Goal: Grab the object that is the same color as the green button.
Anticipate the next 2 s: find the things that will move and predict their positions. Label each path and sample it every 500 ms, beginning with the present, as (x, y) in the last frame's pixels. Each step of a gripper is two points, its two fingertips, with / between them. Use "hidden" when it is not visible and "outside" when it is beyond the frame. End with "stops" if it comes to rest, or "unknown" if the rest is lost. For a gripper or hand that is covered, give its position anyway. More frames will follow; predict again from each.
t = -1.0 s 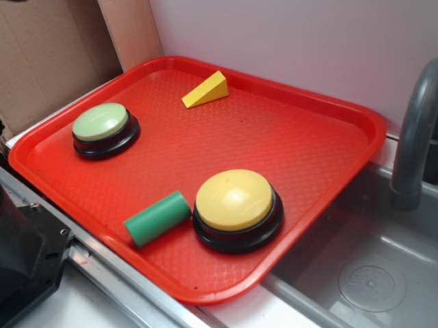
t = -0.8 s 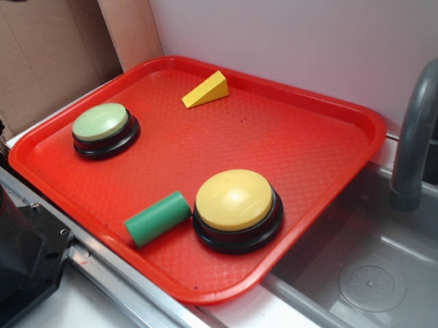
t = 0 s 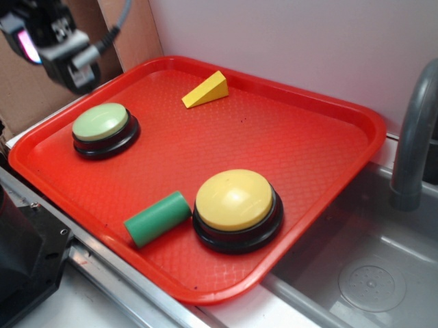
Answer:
green cylinder block: (157, 219) (157, 219) (157, 219) (152, 210) (149, 204)
robot's right gripper: (56, 69)/(91, 90) (124, 157)/(160, 186) (153, 204)/(179, 238) (165, 214)/(187, 242) (150, 172)/(176, 191)

